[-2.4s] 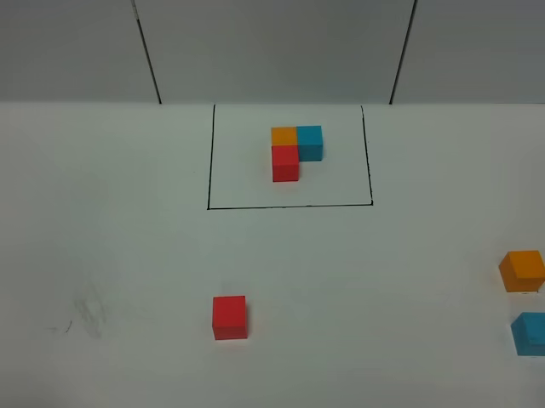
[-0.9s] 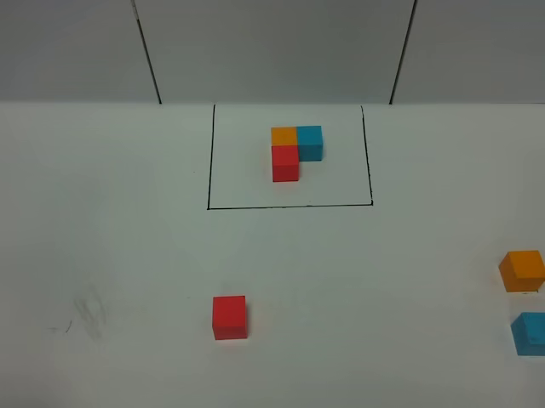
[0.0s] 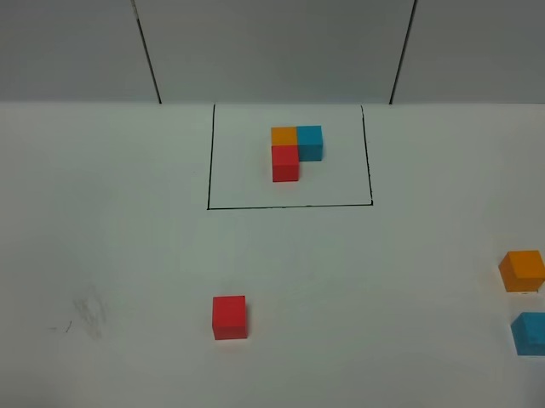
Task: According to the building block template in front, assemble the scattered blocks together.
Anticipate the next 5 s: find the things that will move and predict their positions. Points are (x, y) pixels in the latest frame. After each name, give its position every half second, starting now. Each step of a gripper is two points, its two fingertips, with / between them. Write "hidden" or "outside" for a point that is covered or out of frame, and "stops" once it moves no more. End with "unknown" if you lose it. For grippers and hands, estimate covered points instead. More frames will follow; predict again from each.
right gripper: outside outside (527, 268)/(543, 247) (518, 266)/(543, 244) (504, 262)/(543, 239) (492, 265)/(539, 242) (485, 275)/(535, 251) (486, 280)/(533, 255) (496, 281)/(532, 256) (507, 283)/(529, 260) (509, 279)/(526, 257)

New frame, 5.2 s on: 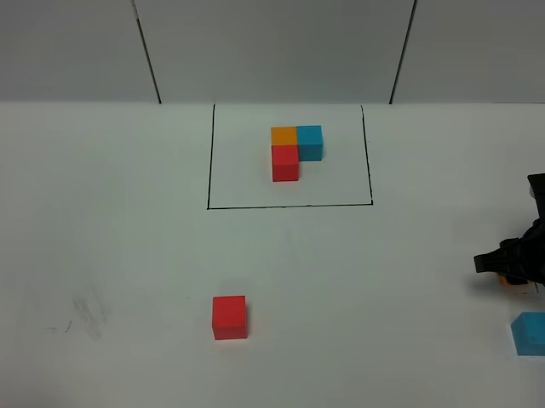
orange cube: (516, 265) (525, 230) (522, 200) (501, 177) (479, 173) (474, 169) (432, 170) (364, 182) (296, 187) (241, 200) (234, 224)
right gripper: (508, 276)/(525, 254) (517, 241)/(534, 220) (512, 211)/(533, 191) (487, 189)/(516, 170) (464, 184)/(495, 167) (458, 179)/(490, 163) (416, 180)/(448, 164) (350, 191)/(379, 175) (283, 197)/(309, 179) (229, 209)/(253, 191) (223, 234)/(246, 214)

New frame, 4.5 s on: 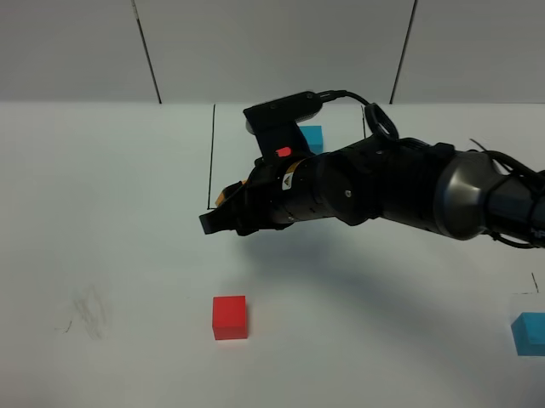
orange cube: (238, 201) (233, 225) (233, 237) (236, 243) (237, 246) (237, 245) (243, 244) (247, 262) (246, 265) (247, 267) (252, 271)
right gripper: (227, 210)/(250, 191) (223, 235)/(245, 215) (224, 248)/(245, 227) (227, 255)/(247, 232) (229, 258)/(247, 235) (228, 256)/(244, 234) (236, 254)/(249, 232) (239, 272)/(253, 251) (235, 276)/(254, 254) (236, 279)/(257, 256) (244, 284)/(260, 258)

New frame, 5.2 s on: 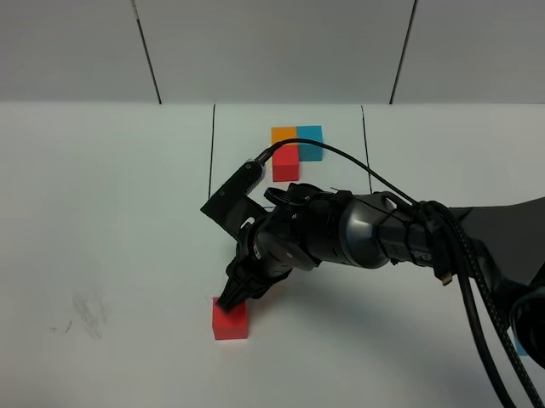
orange cube: (254, 272) (255, 276) (257, 280) (261, 285) (262, 285) (258, 280) hidden hidden hidden hidden hidden
red cube: (230, 318) (230, 319) (230, 319) (231, 321) (232, 323) (232, 323) (232, 323) (232, 323) (232, 324) (232, 326) (230, 332)
right gripper: (247, 286)/(261, 258) (252, 291)/(258, 262) (258, 295)/(255, 265) (268, 300)/(254, 271) (274, 297)/(250, 273) (272, 291)/(243, 271) (272, 286)/(240, 271) (270, 284)/(237, 272) (268, 288)/(234, 276) (265, 293)/(231, 282) (261, 302)/(228, 291)

